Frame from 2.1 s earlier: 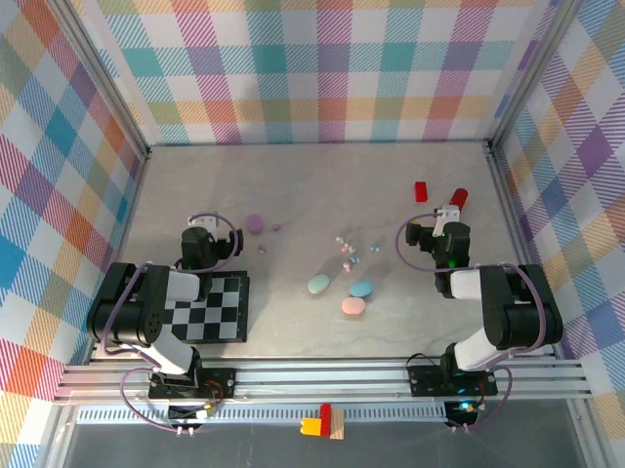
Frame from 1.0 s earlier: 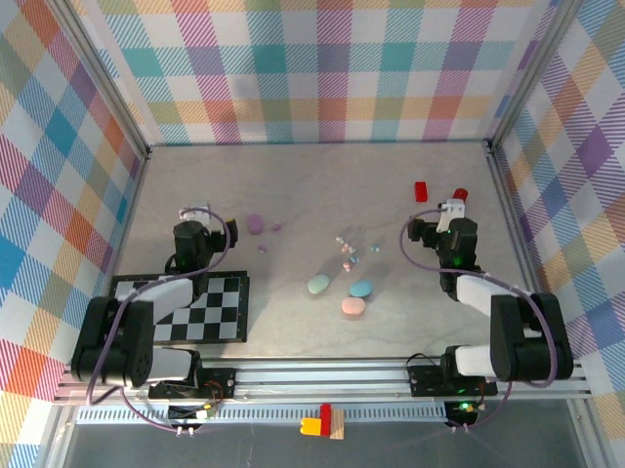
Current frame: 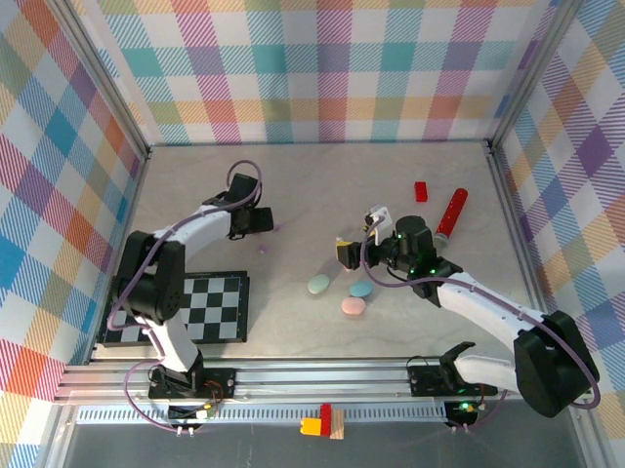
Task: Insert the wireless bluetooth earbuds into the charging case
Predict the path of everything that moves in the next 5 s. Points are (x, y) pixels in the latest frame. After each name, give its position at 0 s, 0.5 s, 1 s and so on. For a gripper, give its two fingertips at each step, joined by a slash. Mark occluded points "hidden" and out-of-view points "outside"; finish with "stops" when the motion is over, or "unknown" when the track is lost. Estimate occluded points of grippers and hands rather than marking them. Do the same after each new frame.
purple charging case: hidden hidden hidden (290, 218) (302, 223) (317, 228) (317, 226) (320, 216) (326, 200) (327, 189) (327, 189)
robot's left gripper: (236, 226)/(264, 222) (246, 226)/(263, 224) (249, 227)/(260, 226) (271, 220)/(283, 224) (304, 227)/(312, 237) (314, 231)/(321, 243) (314, 229)/(321, 242) (312, 218)/(328, 244) (312, 198)/(329, 224) (320, 189)/(333, 213) (321, 183)/(333, 204)
robot's right gripper: (338, 244)/(364, 229) (339, 247)/(365, 232) (340, 246)/(366, 234) (338, 221)/(362, 225) (327, 221)/(341, 232) (321, 227)/(328, 236) (320, 227)/(323, 231) (327, 217)/(328, 222) (334, 197)/(333, 202) (337, 187)/(335, 191) (338, 186)/(336, 191)

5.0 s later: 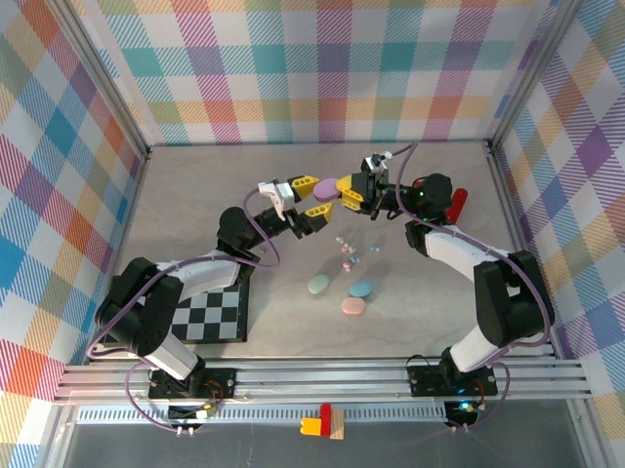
purple charging case: (327, 189) (327, 189) (328, 190) (329, 195) (329, 204) (327, 208) (325, 212) (322, 214) (319, 213) stops
robot's left gripper: (322, 183)/(333, 204) (326, 187)/(334, 203) (327, 188)/(333, 201) (329, 192)/(334, 203) (330, 206)/(334, 218) (330, 212)/(332, 225) (325, 212)/(328, 225) (324, 214)/(326, 226) (318, 211)/(321, 223) stops
robot's right gripper: (338, 186)/(336, 191) (338, 186)/(336, 191) (337, 187)/(336, 192) (341, 182)/(338, 198) (349, 195)/(365, 190) (336, 231)/(352, 203) (335, 220)/(355, 193) (332, 204)/(354, 181) (331, 219)/(349, 189) (328, 221)/(346, 191) (326, 211)/(346, 182)

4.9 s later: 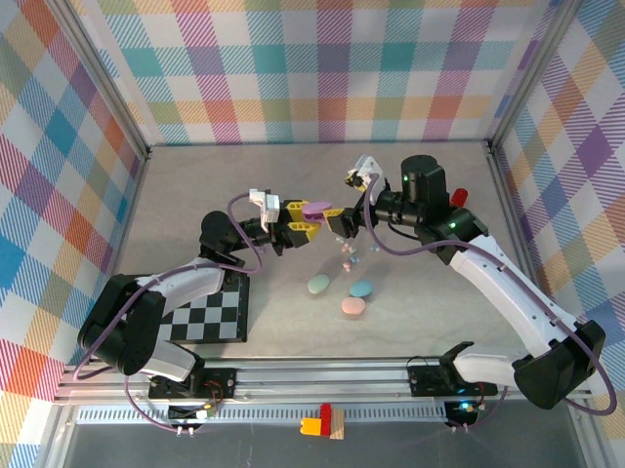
purple charging case: (316, 212) (315, 216) (316, 218) (317, 216) (317, 213) (317, 212) (317, 212) (317, 211) (316, 210) (311, 206) (286, 190)
robot's left gripper: (318, 212)/(319, 224) (317, 218)/(318, 230) (318, 221)/(318, 233) (319, 224)/(319, 236) (318, 214)/(320, 234) (318, 216)/(322, 235) (320, 217)/(323, 234) (320, 215)/(323, 230) (321, 217)/(323, 228) (313, 210)/(316, 221) (288, 194)/(292, 204)
robot's right gripper: (326, 212)/(346, 182) (321, 211)/(338, 183) (320, 216)/(326, 197) (319, 214)/(319, 210) (319, 209)/(319, 207) (320, 204)/(320, 202) (320, 205)/(320, 203) (319, 206)/(320, 204) (317, 210)/(321, 198) (332, 211)/(343, 185) (332, 203)/(349, 201)

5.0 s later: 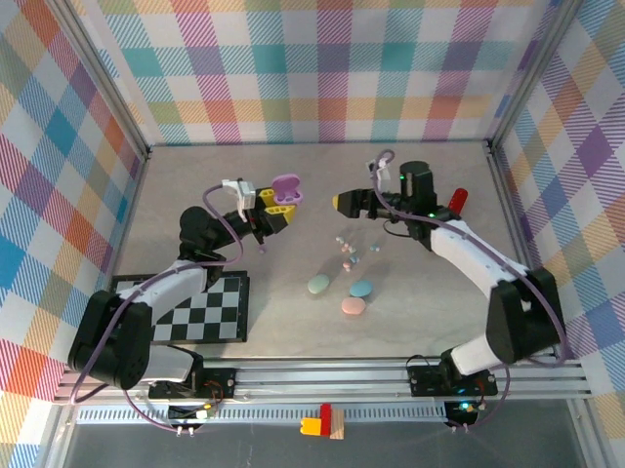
purple charging case: (287, 191) (268, 181) (268, 181) (268, 181) (267, 181) (267, 181) (267, 181) (267, 181) (268, 181) (268, 181) (265, 177)
purple earbud: hidden (276, 227) (276, 227) (276, 227) (278, 228) (310, 234) (322, 239) (320, 243) (318, 247) (318, 247) hidden
robot's left gripper: (289, 195)/(293, 205) (270, 184)/(276, 195) stops
robot's right gripper: (334, 201)/(350, 199) (291, 226)/(303, 229) (273, 222)/(285, 226) (273, 222)/(280, 224) (277, 225)/(279, 226) (304, 232)/(306, 232) (323, 242)/(326, 243) (317, 241)/(324, 244) (314, 236)/(322, 239) (312, 243)/(321, 246) (306, 254)/(315, 257)

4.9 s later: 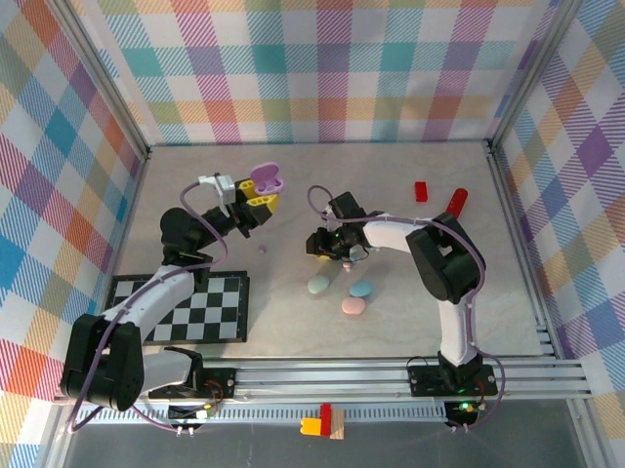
purple charging case: (268, 179) (248, 168) (216, 157) (213, 157) (212, 157) (215, 158) (219, 160) (252, 177) (270, 189) (292, 203) (307, 209)
purple earbud: hidden hidden hidden hidden hidden hidden hidden (332, 243) (333, 235) (327, 219) (321, 218)
robot's left gripper: (269, 184)/(275, 193) (253, 172)/(260, 180) (216, 161)/(225, 165) (214, 161)/(223, 165) (215, 162)/(224, 166) (217, 163)/(225, 167) (219, 164)/(227, 168) (255, 182)/(263, 189) (272, 194)/(280, 202) (292, 206)/(299, 215) (312, 216)/(318, 226)
robot's right gripper: (307, 253)/(316, 255) (312, 252)/(323, 252) (305, 250)/(314, 242) (305, 249)/(312, 241) (307, 253)/(313, 245) (310, 252)/(313, 247) (326, 244)/(331, 242) (331, 237)/(334, 239) (332, 228)/(334, 231) (327, 214)/(329, 216) (314, 206)/(317, 207)

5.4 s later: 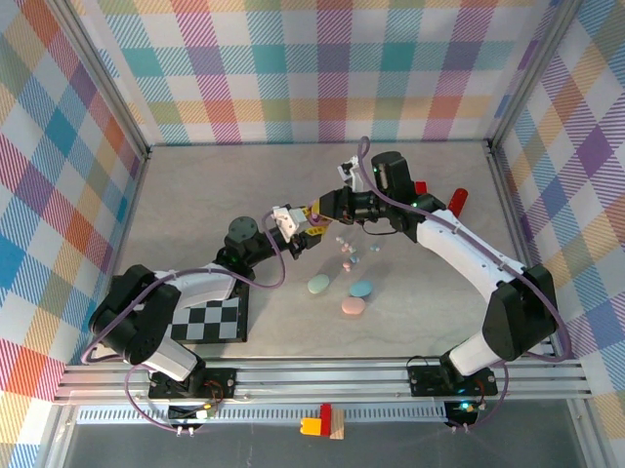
purple charging case: (318, 214) (318, 211) (318, 211) (298, 194) (254, 174) (247, 172) stops
purple earbud: (315, 216) (315, 214) (316, 214) (302, 198) (259, 178) (253, 177) stops
purple earbud: hidden hidden hidden (262, 249) (262, 249) (262, 249) (262, 249) (262, 249) (261, 251) (265, 257) (268, 261)
robot's left gripper: (320, 214)/(326, 225) (319, 211)/(326, 221) (319, 212)/(326, 222) (296, 196)/(304, 204) (248, 172)/(258, 179) (246, 174)/(256, 182) (251, 178)/(261, 186) stops
robot's right gripper: (313, 210)/(316, 211) (314, 211)/(317, 212) (314, 211)/(321, 213) (320, 213)/(333, 215) (287, 239)/(300, 240) (259, 237)/(271, 239) (252, 242)/(264, 243) (253, 246)/(263, 247) (255, 250)/(261, 250) (255, 252)/(260, 252) (278, 254)/(283, 254)

